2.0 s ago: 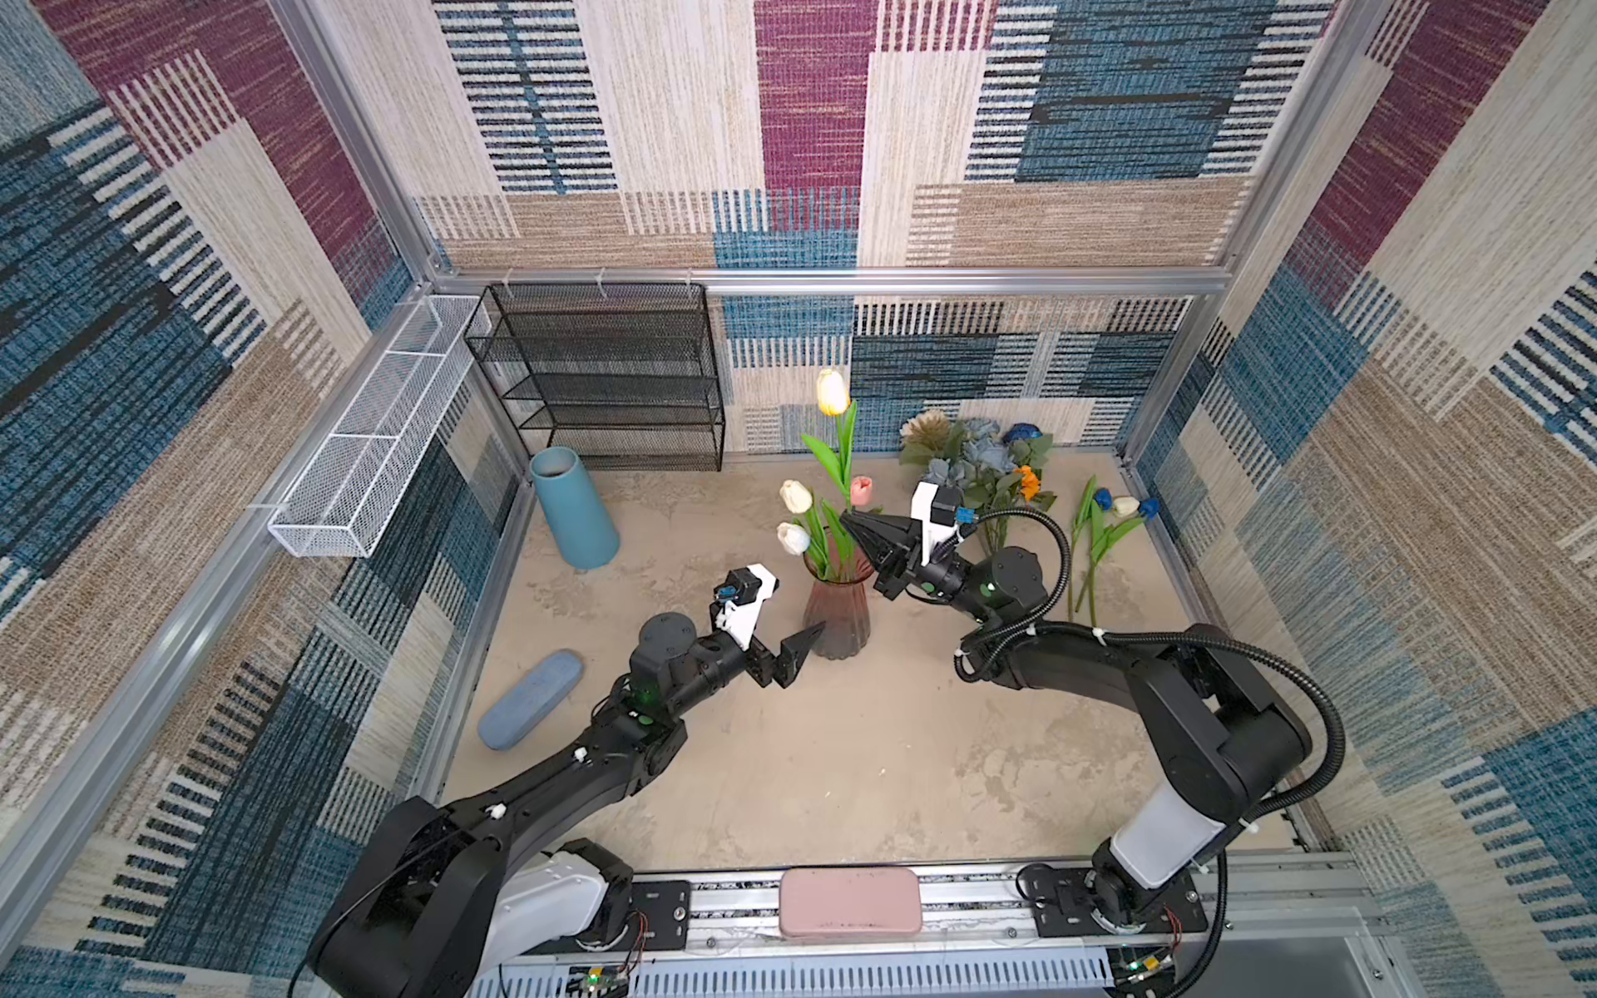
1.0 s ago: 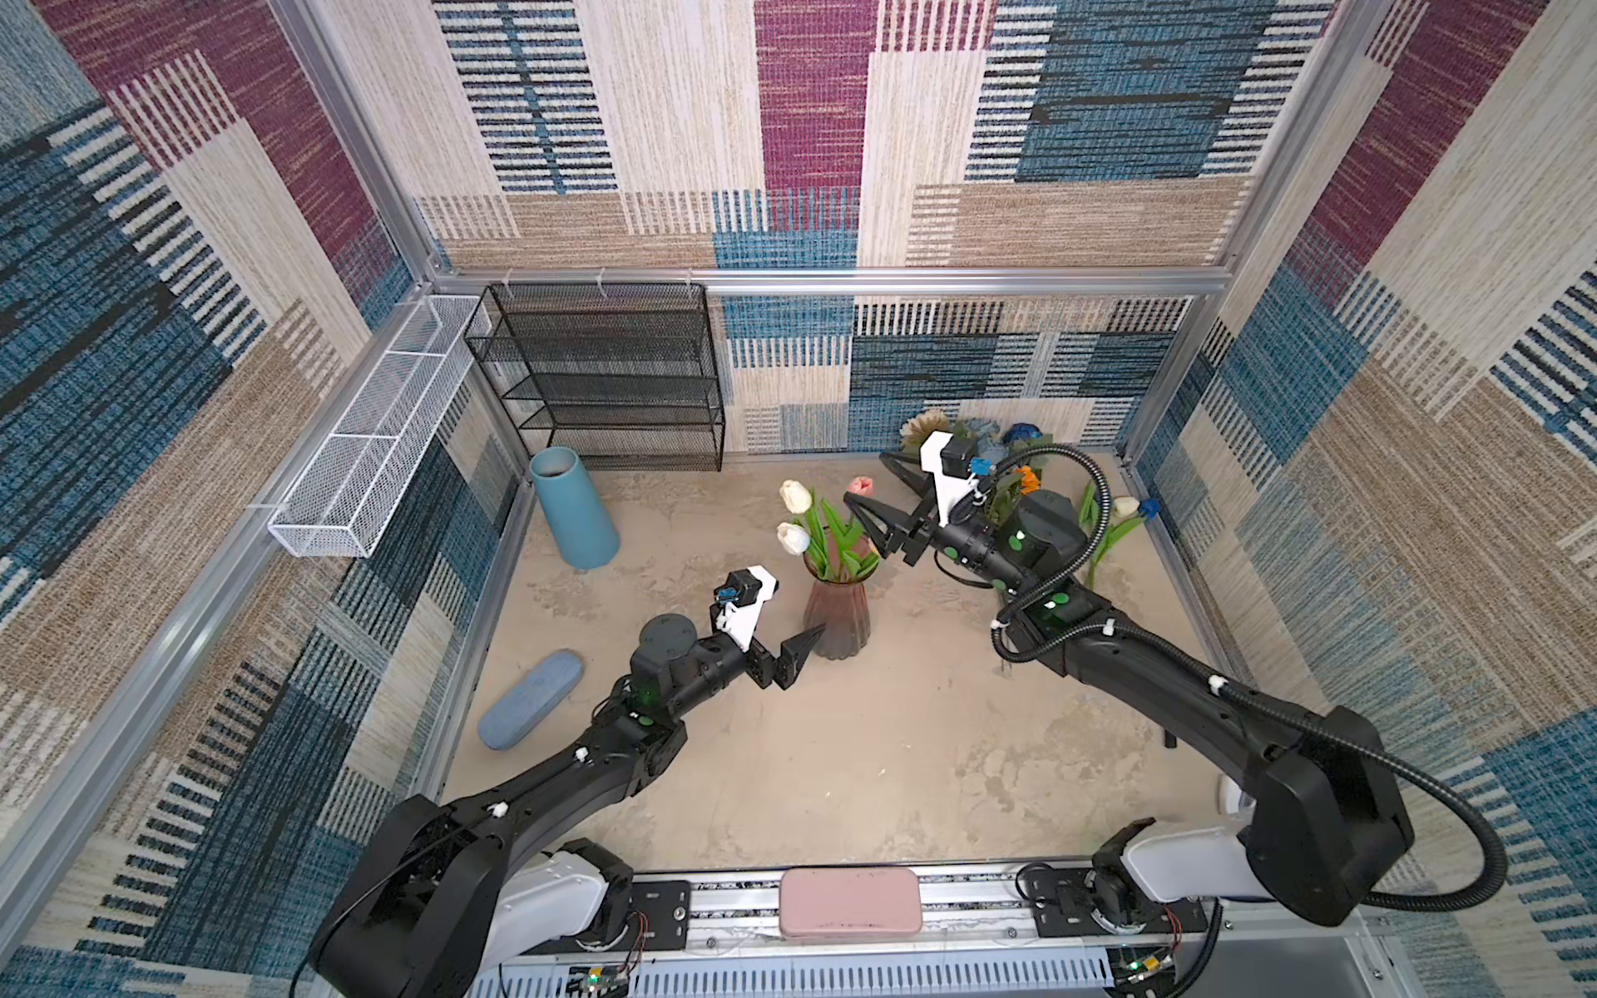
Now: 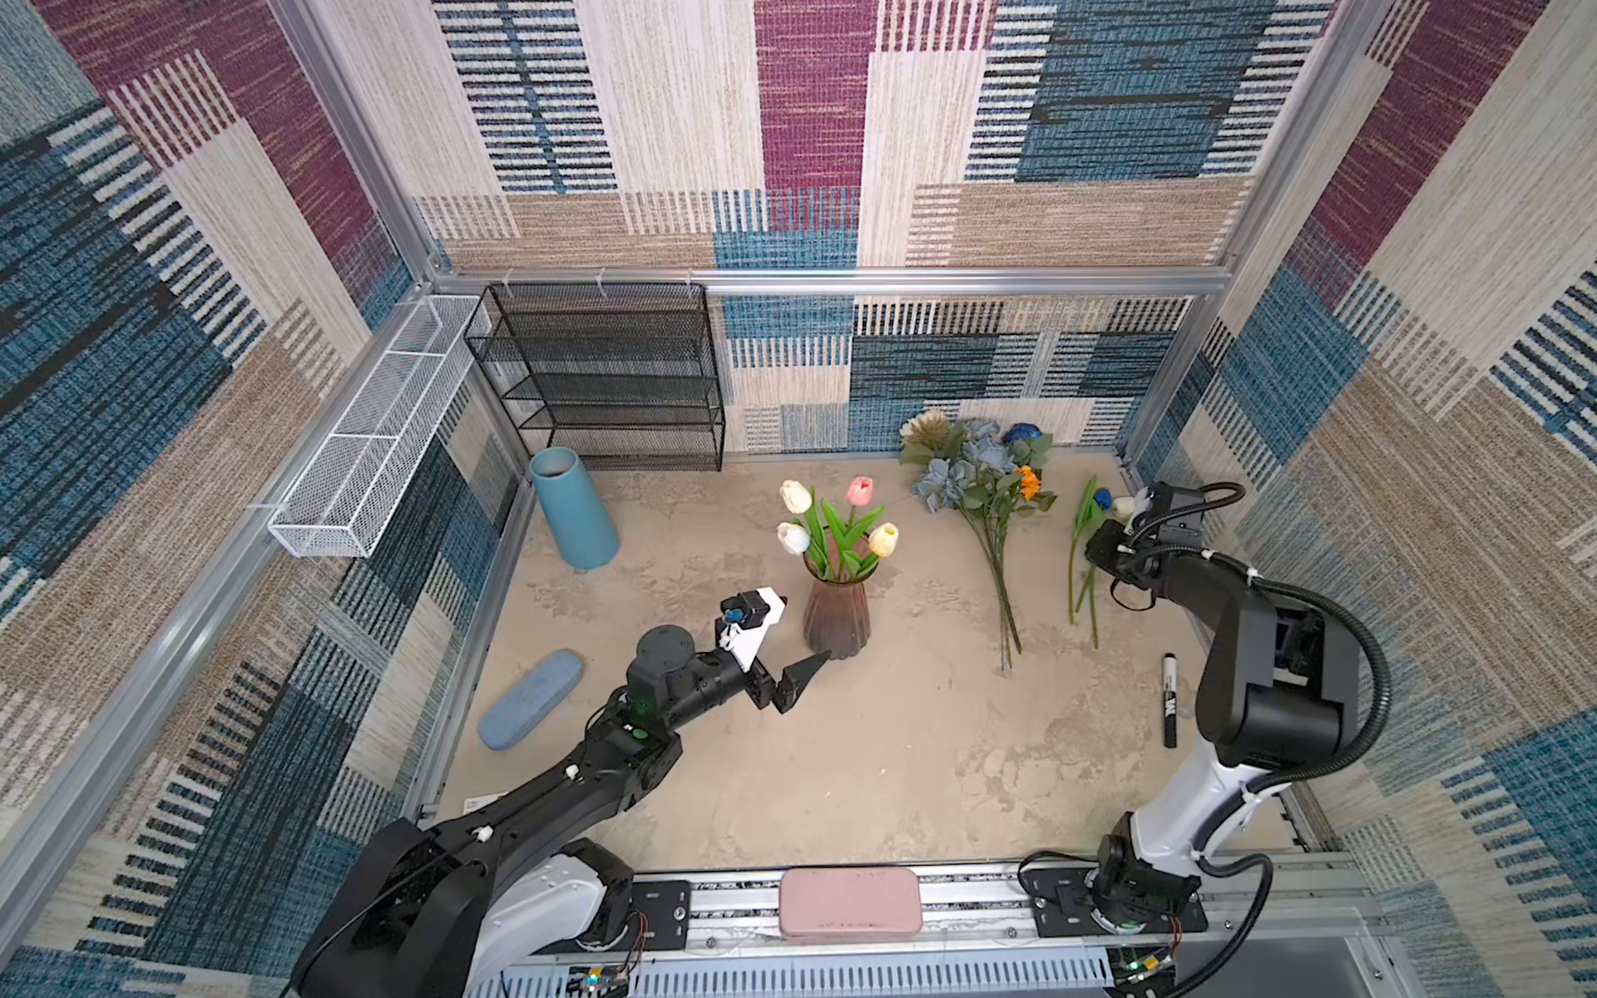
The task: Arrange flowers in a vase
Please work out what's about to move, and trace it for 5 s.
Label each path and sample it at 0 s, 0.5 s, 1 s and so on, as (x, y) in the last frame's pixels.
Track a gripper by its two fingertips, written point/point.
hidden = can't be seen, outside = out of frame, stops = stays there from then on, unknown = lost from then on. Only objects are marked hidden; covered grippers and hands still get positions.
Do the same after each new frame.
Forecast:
white tulip: (1100, 554) (1098, 554) (1095, 551) (1095, 545) (1094, 539) (1098, 530) (1123, 508) (1136, 489) (1044, 459) (948, 445) (894, 447)
blue tulip: (1083, 541) (1081, 539) (1075, 534) (1076, 522) (1077, 511) (1082, 496) (1100, 468) (1124, 512) (1135, 549) stops
robot's left gripper: (787, 602)/(828, 653) (786, 605)/(827, 656) (783, 604)/(826, 654) (776, 601)/(821, 648) (771, 587)/(819, 631) stops
robot's right gripper: (1089, 543)/(1103, 552) (1061, 540)/(1078, 548) (1065, 540)/(1069, 542) (1053, 536)/(1054, 537) (1059, 502)/(1060, 503) (1068, 501)/(1069, 502) (1106, 464)/(1107, 464) (1128, 488)/(1129, 488) (1037, 459)/(1037, 459) (947, 503)/(948, 502) (890, 484)/(890, 483)

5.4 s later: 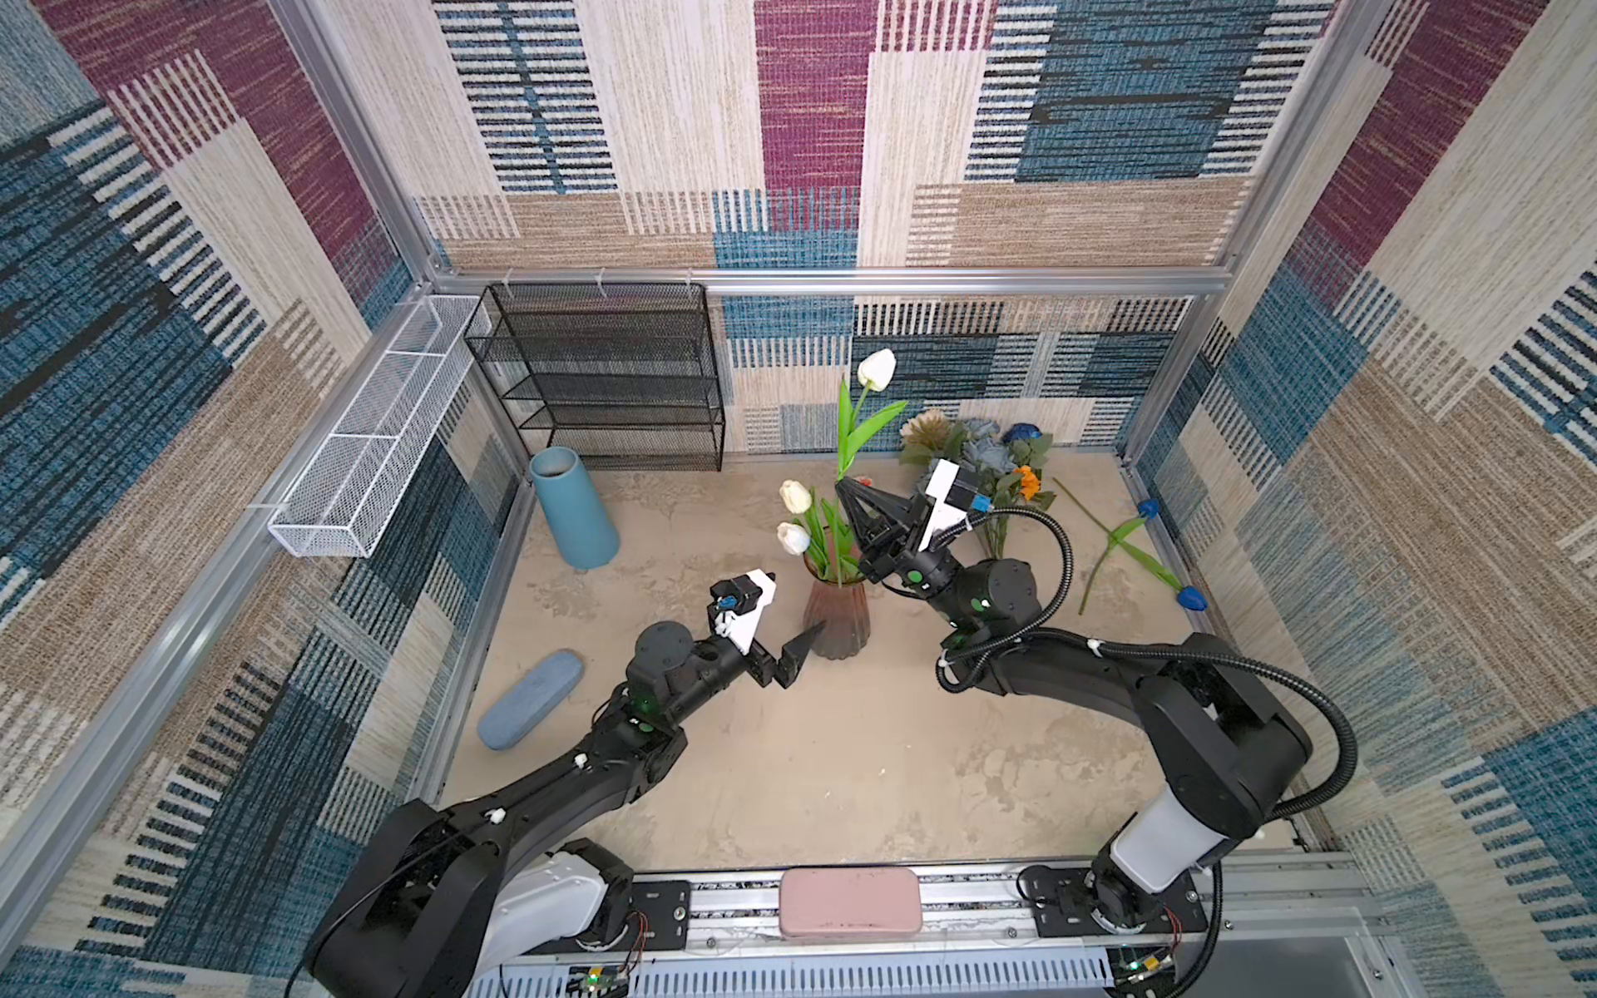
white tulip: (851, 449) (856, 449) (853, 451) (840, 490) (829, 534) stops
robot's right gripper: (841, 483)/(842, 482) (841, 480)/(842, 480) (832, 465)/(833, 465) (825, 490)/(840, 476) (848, 471)/(879, 444) (1042, 417)/(1080, 426) (1087, 475)/(1107, 480) (1076, 518)/(1101, 514) (1080, 513)/(1087, 511) (1088, 505)/(1090, 504) (1071, 448)/(1073, 447)

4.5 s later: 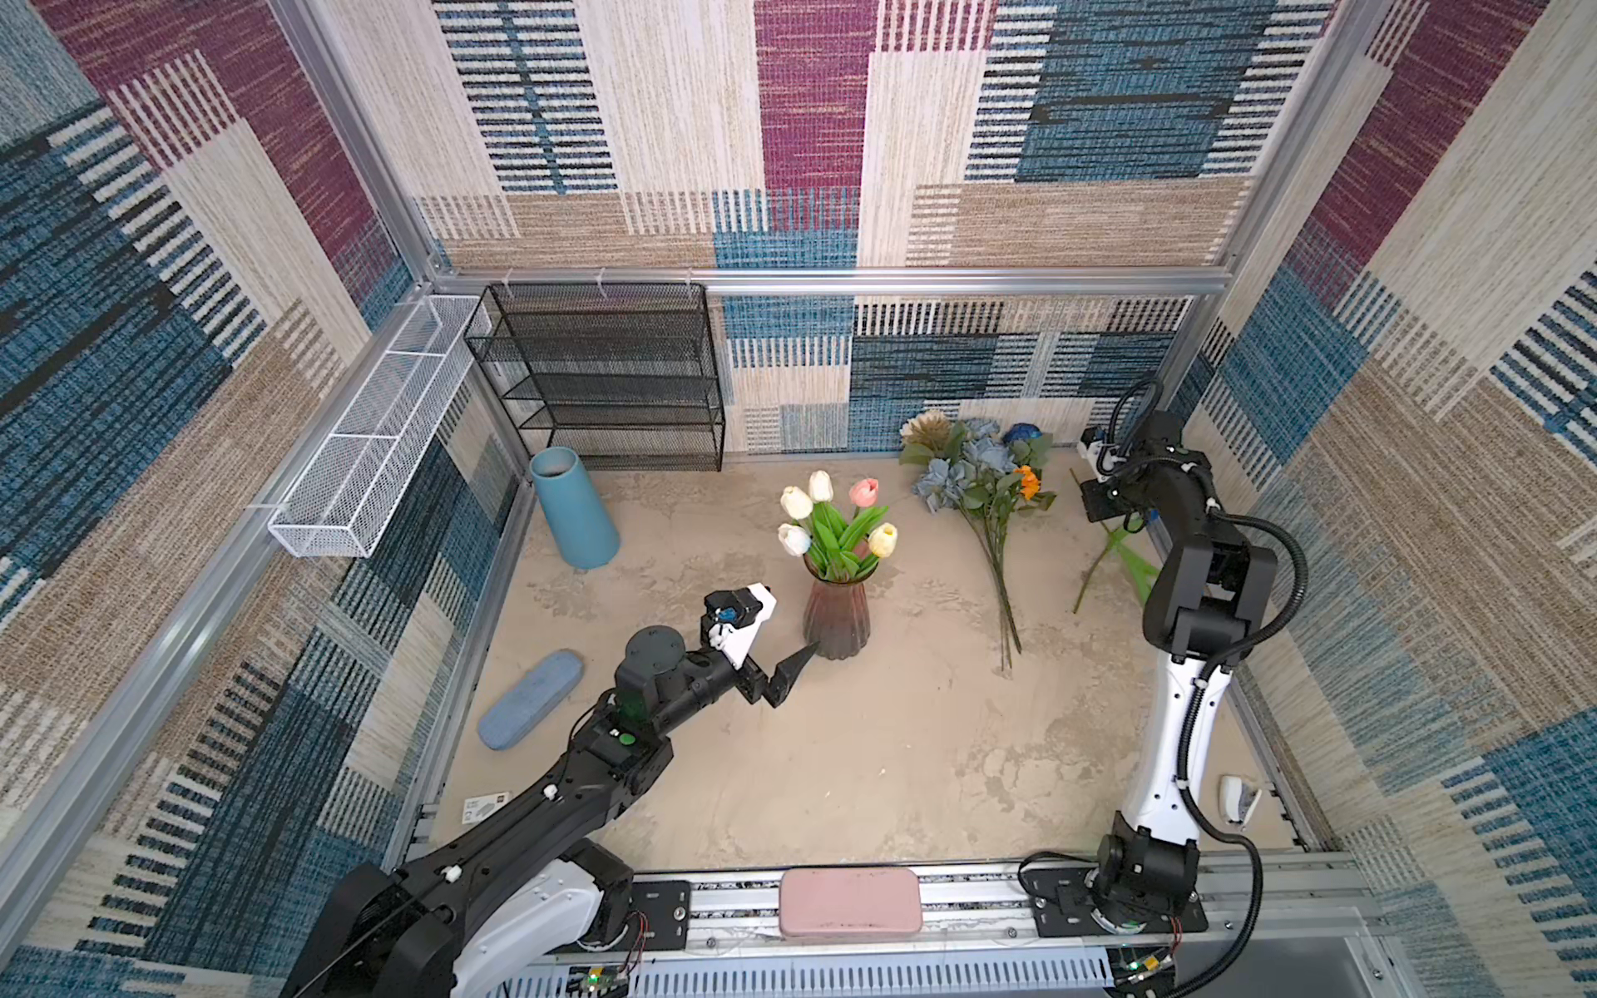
blue tulip: (1130, 554) (1125, 529) (1034, 541) (958, 555) (914, 566) (898, 570) (888, 571) (894, 524) (900, 477) (906, 429) (923, 419)
robot's left gripper: (770, 592)/(817, 644) (772, 586)/(819, 637) (791, 550)/(830, 614) (823, 544)/(843, 610) (828, 558)/(838, 595) (828, 561)/(831, 569) (818, 535)/(820, 539) (787, 429)/(789, 432) (795, 421)/(797, 424) (796, 433)/(798, 437) (786, 436)/(800, 455)
robot's right gripper: (1088, 505)/(1090, 504) (1072, 448)/(1073, 447) (986, 461)/(987, 459) (860, 558)/(860, 555) (828, 567)/(828, 565) (825, 586)/(825, 583) (857, 600)/(867, 544) (917, 604)/(930, 539) (882, 490)/(889, 459) (871, 425)/(863, 414) (880, 400)/(879, 399)

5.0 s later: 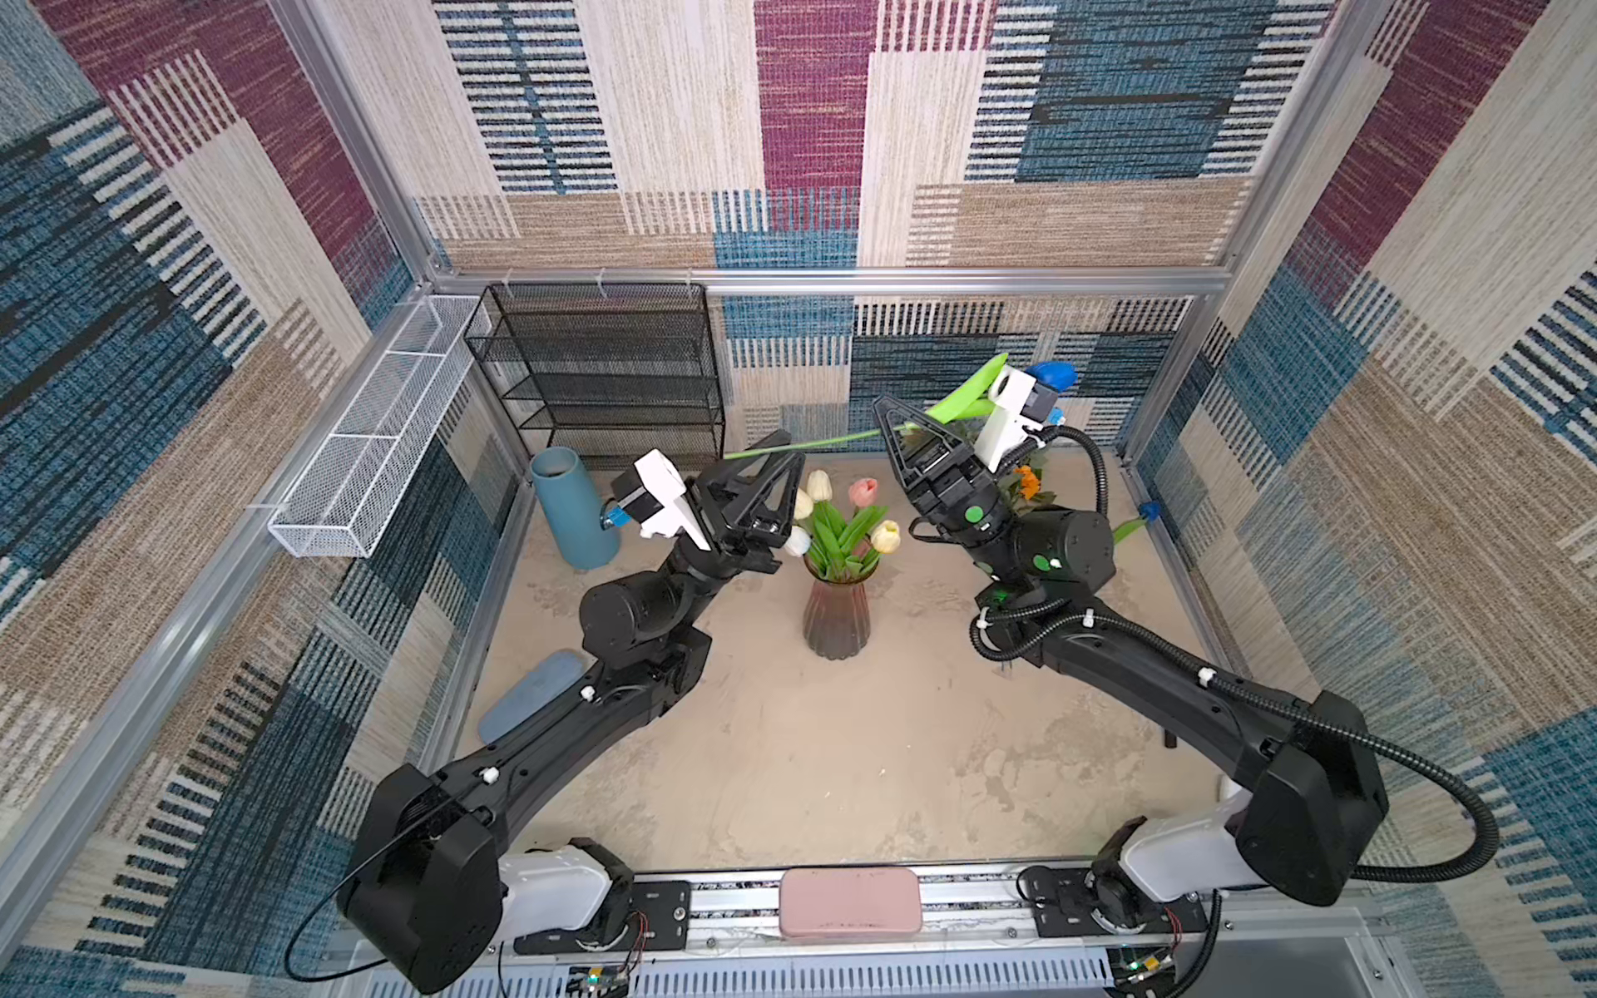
blue tulip: (923, 419) (998, 302) (935, 378) (872, 452) (843, 502) (833, 546) stops
blue tulip: (1110, 549) (1110, 549) (1110, 549) (1110, 549) (1110, 549) (1110, 549) (1110, 549) (1110, 549) (1109, 549) (1107, 537) (1070, 447)
robot's left gripper: (786, 436)/(801, 456) (748, 516)/(800, 567) (739, 581)/(796, 616) (743, 587)/(800, 621) (744, 590)/(800, 623) (746, 589)/(802, 622) (749, 581)/(805, 623) (753, 600)/(806, 640) (752, 598)/(806, 638) (754, 590)/(808, 630) (736, 576)/(796, 609)
robot's right gripper: (880, 400)/(879, 399) (883, 307)/(884, 305) (829, 447)/(831, 445) (838, 485)/(840, 483) (822, 536)/(829, 528) (809, 524)/(850, 484) (999, 426)/(1051, 421) (1118, 525)/(1140, 535) (1091, 563)/(1109, 572) (1100, 566)/(1101, 566) (1083, 482)/(1084, 482)

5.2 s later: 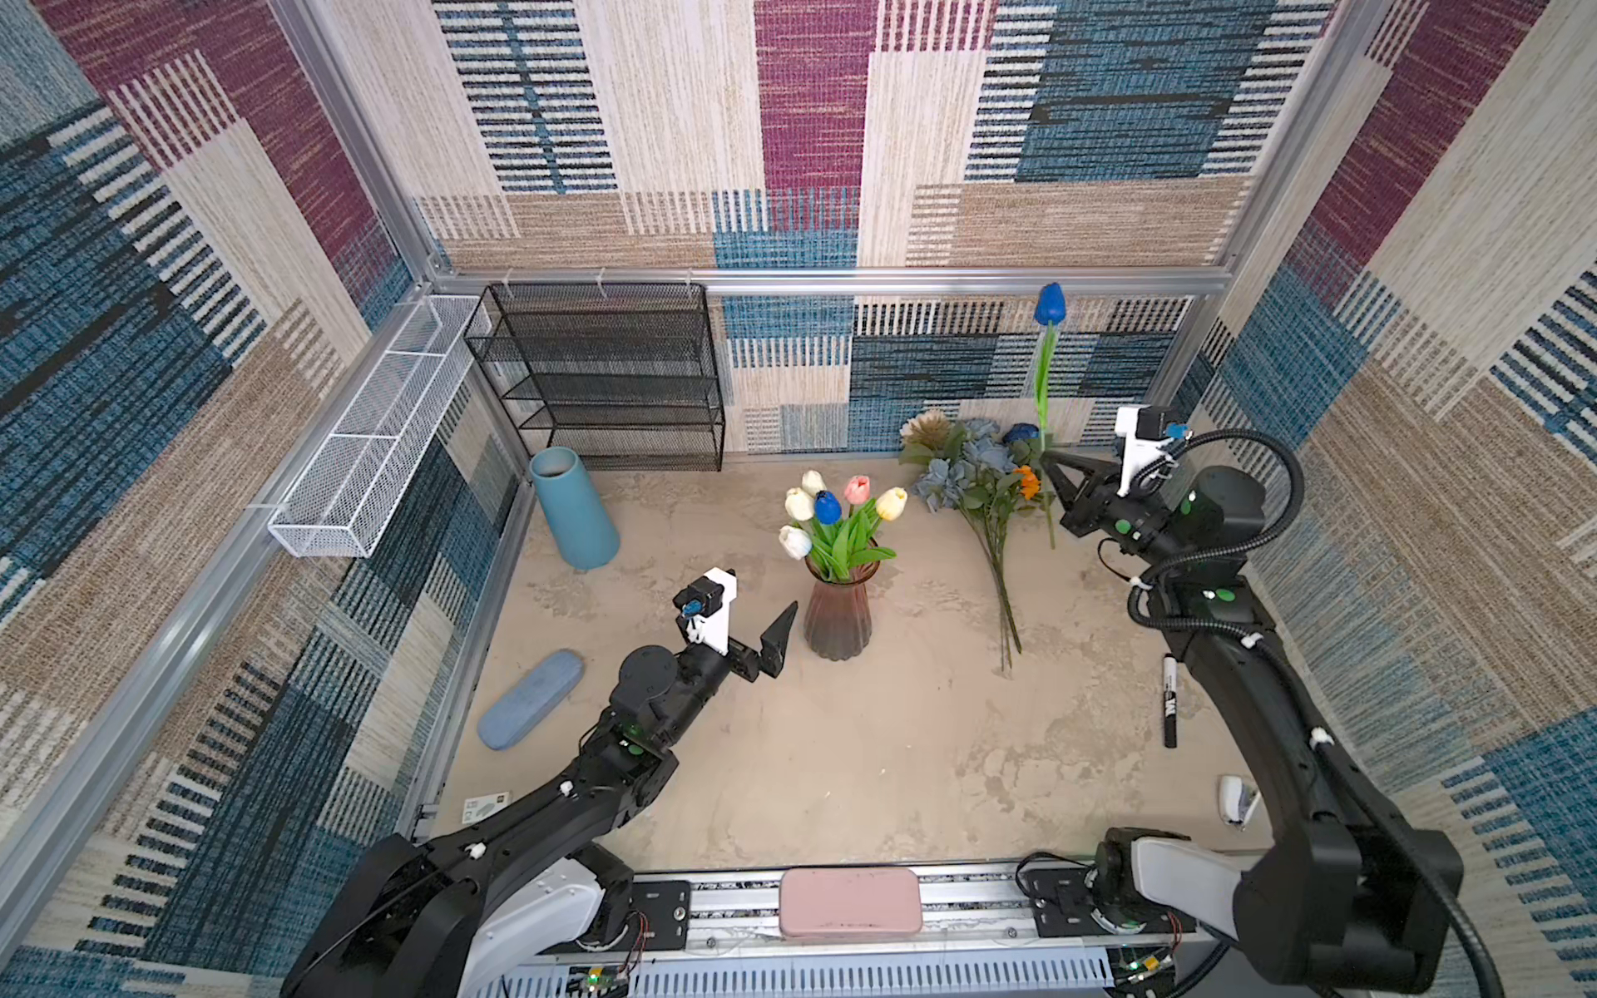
blue tulip: (1046, 394) (933, 444) (881, 440) (853, 450) (841, 452) (833, 480) (841, 514) (848, 549) stops
robot's right gripper: (1042, 458)/(1042, 457) (933, 530)/(934, 529) (868, 515)/(868, 514) (855, 518)/(855, 518) (847, 513)/(847, 512) (838, 533)/(838, 532) (844, 538)/(853, 523) (888, 534)/(919, 493) (889, 616)/(934, 580) (858, 630)/(895, 588) (821, 609)/(853, 561)

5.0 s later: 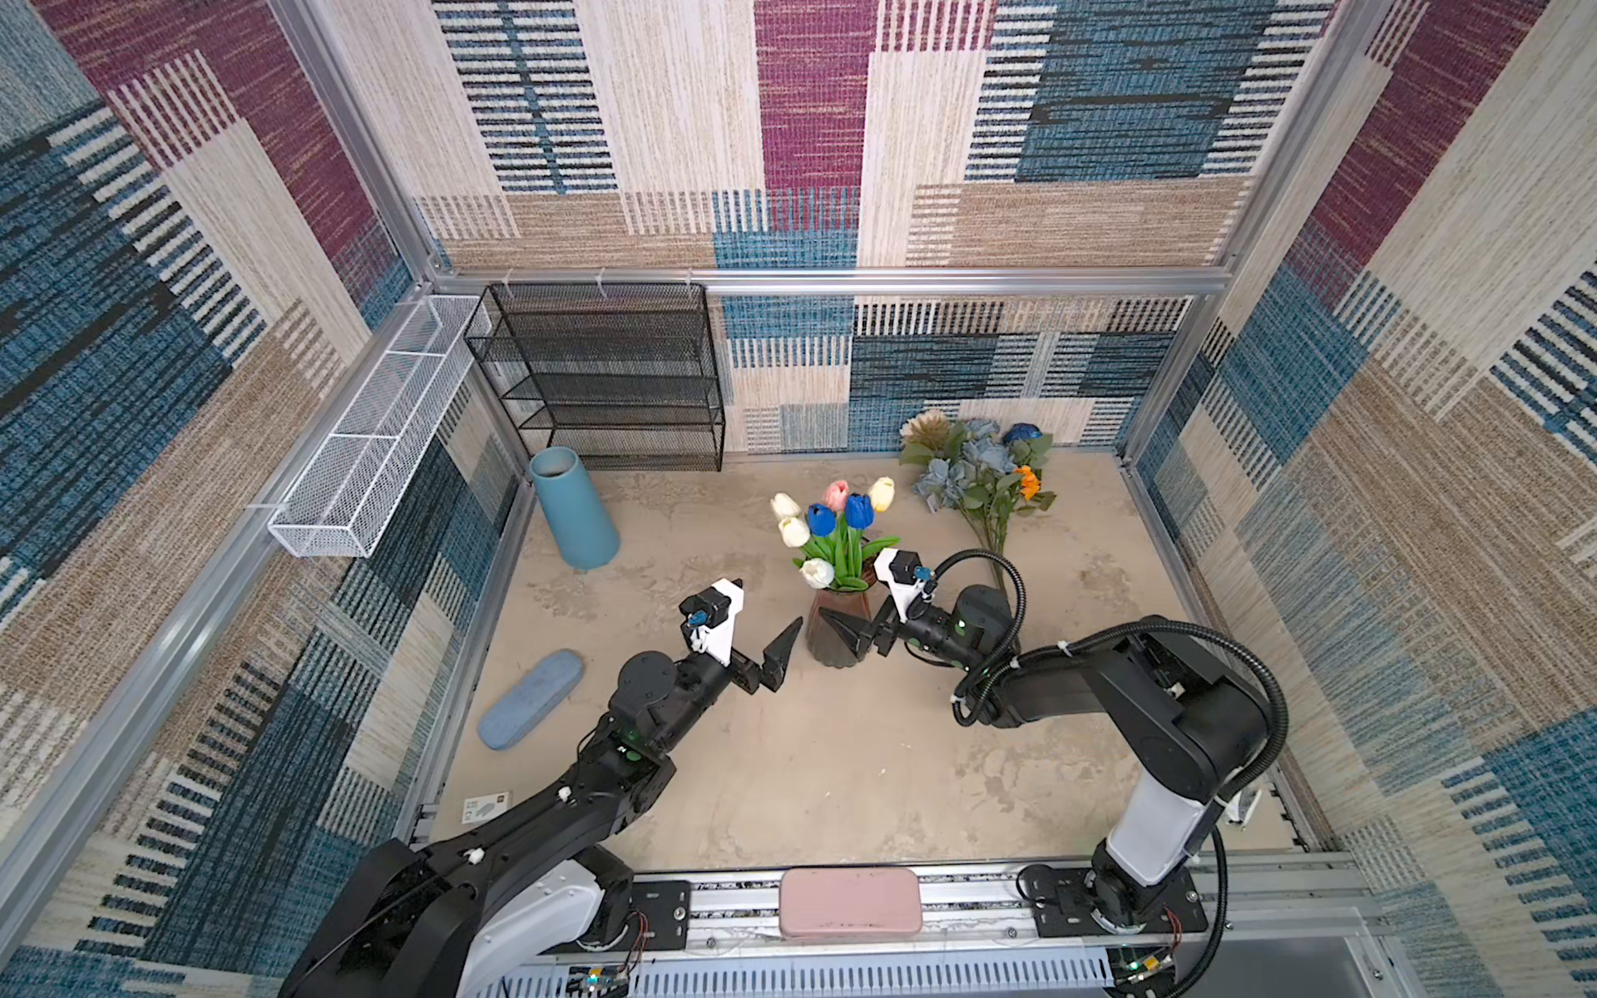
yellow tulip: (861, 536) (857, 529) (861, 434) (863, 386) (861, 381) (861, 388) stops
white tulip: (814, 544) (811, 536) (806, 444) (814, 396) stops
blue tulip: (829, 556) (827, 549) (831, 447) (835, 397) stops
blue tulip: (848, 549) (846, 543) (846, 442) (848, 394) stops
brown glass vase: (838, 614) (840, 606) (836, 501) (838, 454) stops
robot's left gripper: (742, 583)/(800, 620) (732, 580)/(792, 616) (722, 578)/(784, 612) (703, 585)/(769, 617) (708, 591)/(772, 624) (673, 558)/(743, 578) (549, 522)/(617, 509) (532, 510)/(595, 497) (537, 484)/(594, 476) (541, 477)/(596, 471) (624, 500)/(680, 506)
robot's right gripper: (821, 609)/(853, 561) (813, 583)/(834, 552) (811, 475)/(836, 448) (814, 405)/(839, 385) (816, 420)/(844, 399) (820, 421)/(858, 396) (856, 400)/(902, 373) (892, 429)/(941, 398) (938, 495)/(987, 451) (954, 549)/(1006, 512) (954, 487)/(1010, 480)

